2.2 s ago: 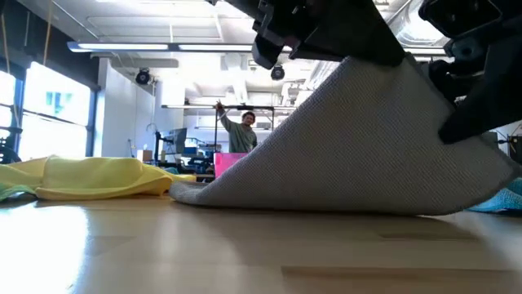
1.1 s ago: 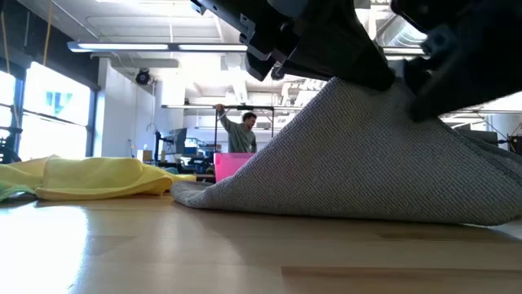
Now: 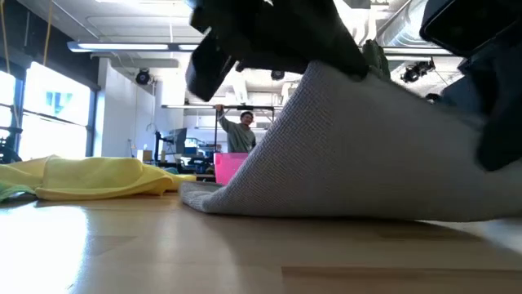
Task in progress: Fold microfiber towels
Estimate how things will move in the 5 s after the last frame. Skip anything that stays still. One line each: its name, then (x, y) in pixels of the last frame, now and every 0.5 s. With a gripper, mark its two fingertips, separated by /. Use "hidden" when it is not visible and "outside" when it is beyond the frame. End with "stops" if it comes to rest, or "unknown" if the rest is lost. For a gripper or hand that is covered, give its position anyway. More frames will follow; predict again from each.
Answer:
grey microfiber towel: (363, 158) (351, 167) (287, 181) (260, 178) (236, 179) (228, 181) (227, 186) (229, 190) (231, 191) (239, 192) (278, 195)
robot's left gripper: (365, 64)/(365, 64) (321, 97)/(321, 97) (252, 145)/(252, 145) (242, 135)/(242, 135) (202, 133)/(202, 133) (187, 148)/(187, 148) (189, 175)/(189, 175) (191, 172)/(196, 182) (192, 177)/(198, 189) (192, 171)/(200, 188) (243, 184)/(254, 197)
robot's right gripper: (495, 169)/(494, 169) (415, 144)/(415, 144) (319, 158)/(317, 158) (284, 149)/(281, 148) (239, 158)/(237, 156) (239, 173)/(237, 171) (242, 162)/(240, 157) (249, 166)/(244, 164) (255, 189)/(250, 187) (266, 197)/(261, 195) (316, 210)/(306, 208)

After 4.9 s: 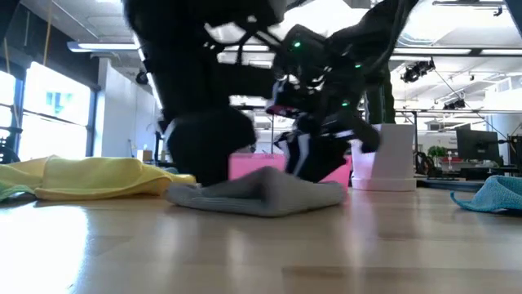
grey microfiber towel: (258, 194) (308, 197) (326, 198) stops
robot's left gripper: (219, 182)/(227, 198) (273, 184)/(291, 190) (272, 177)/(289, 176) (257, 130)/(269, 123) (274, 120)/(287, 114) (289, 112)/(304, 104) (292, 110)/(308, 100) (289, 105)/(312, 91) (273, 109)/(298, 96) (253, 153)/(292, 138) (263, 192)/(302, 179)
robot's right gripper: (302, 212)/(293, 210) (369, 194)/(358, 192) (370, 178)/(359, 177) (407, 143)/(395, 142) (423, 94)/(412, 96) (422, 89)/(413, 93) (422, 91)/(414, 98) (452, 98)/(435, 102) stops

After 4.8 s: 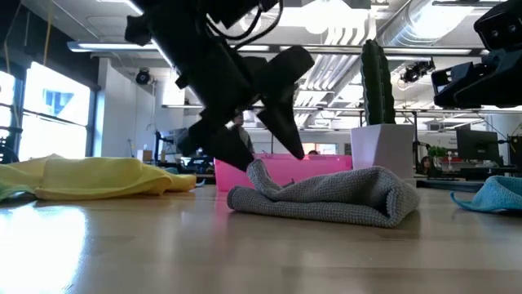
grey microfiber towel: (326, 198) (326, 198) (390, 203) (386, 203) (341, 176) (306, 153) (295, 151) (289, 153) (285, 162) (284, 169) (284, 171)
robot's left gripper: (262, 173)/(299, 157) (271, 199)/(311, 182) (296, 216)/(325, 203) (313, 208)/(314, 207) (310, 139)/(310, 139) (299, 113)/(299, 113) (286, 110)/(286, 110) (278, 138)/(278, 138) (276, 146)/(275, 146) (283, 136)/(277, 143) (306, 100)/(306, 99)
robot's right gripper: (452, 99)/(434, 101) (453, 102)/(435, 104) (453, 104)/(436, 106) (454, 107)/(437, 109) (455, 110)/(437, 111) stops

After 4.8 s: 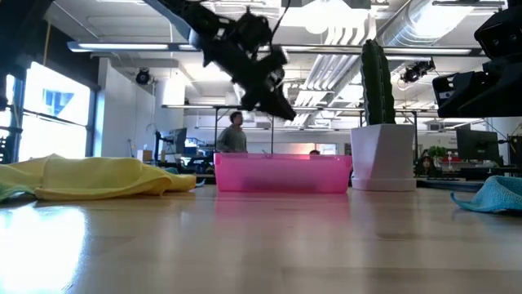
blue microfiber towel: (506, 195) (506, 195) (506, 195) (506, 195) (506, 195) (506, 195) (499, 195) (481, 195) (460, 195) stops
robot's left gripper: (294, 113)/(293, 116) (321, 84)/(321, 75) (322, 48)/(326, 29) (324, 31)/(333, 4) (325, 23)/outside (326, 16)/outside (323, 9)/outside (322, 5)/outside outside stops
robot's right gripper: (456, 113)/(438, 114) (456, 113)/(438, 114) (455, 109)/(437, 110) (436, 4)/(421, 21) (424, 26)/(412, 43) (455, 92)/(447, 107) outside (473, 209)/(460, 206) (378, 147)/(373, 147) outside outside

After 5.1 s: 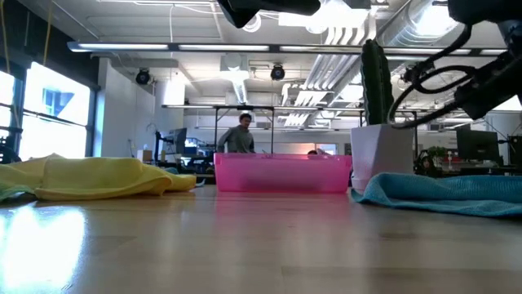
blue microfiber towel: (460, 195) (460, 195) (460, 195) (460, 195) (468, 184) (475, 174) (482, 164) (480, 154) (476, 151) (496, 167) (485, 176)
robot's left gripper: (315, 1)/outside (313, 2)/outside (314, 2)/outside (315, 2)/outside (324, 43)/(324, 34) (464, 15)/(480, 5) outside outside outside outside outside

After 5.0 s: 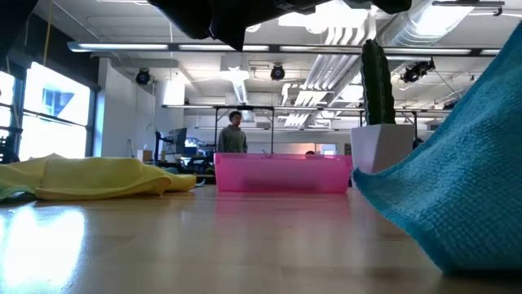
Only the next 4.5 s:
blue microfiber towel: (485, 176) (473, 167) (467, 170) (453, 169) (418, 148) (332, 122) (281, 118) (276, 100) (292, 91) (291, 94)
robot's left gripper: outside outside (452, 128)/(451, 89) (411, 159)/(414, 148) (263, 170)/(263, 170) (252, 43)/(252, 43) (241, 26)/(241, 26) outside outside (240, 3)/(240, 3)
robot's right gripper: outside outside outside outside outside (399, 43)/(399, 43) (354, 45)/(354, 45) outside outside outside

